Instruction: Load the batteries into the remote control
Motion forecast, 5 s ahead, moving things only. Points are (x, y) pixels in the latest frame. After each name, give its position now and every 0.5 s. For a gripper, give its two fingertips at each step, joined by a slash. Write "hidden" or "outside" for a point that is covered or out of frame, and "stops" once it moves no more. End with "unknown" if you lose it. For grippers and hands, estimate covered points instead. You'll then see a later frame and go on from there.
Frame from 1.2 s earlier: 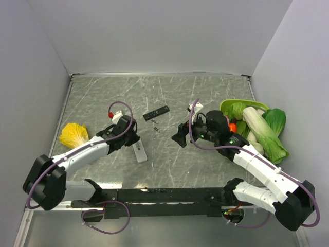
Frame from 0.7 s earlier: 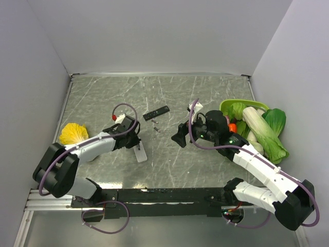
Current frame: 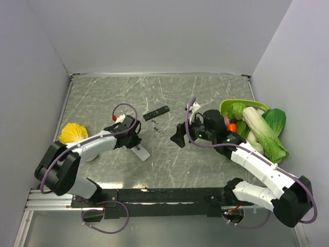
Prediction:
white remote control: (139, 149) (139, 149) (139, 149) (139, 149) (139, 149) (139, 149) (144, 150) (161, 151) (195, 140) stops
robot's left gripper: (137, 143)/(138, 143) (130, 137)/(133, 135) (133, 143)/(134, 143) (133, 143)/(133, 143) (120, 137)/(126, 132) (98, 133)/(109, 119) (83, 137)/(95, 123) (81, 135)/(94, 122) (85, 132)/(99, 121) (85, 131)/(100, 120) (80, 126)/(95, 116)
robot's right gripper: (171, 138)/(182, 128) (169, 140)/(180, 131) (167, 140)/(178, 132) (166, 139)/(177, 131) (154, 146)/(165, 136) (138, 158)/(149, 147) (141, 160)/(148, 152) (162, 158)/(169, 153) (192, 148)/(201, 147) (194, 146)/(202, 147) (195, 127)/(211, 127)

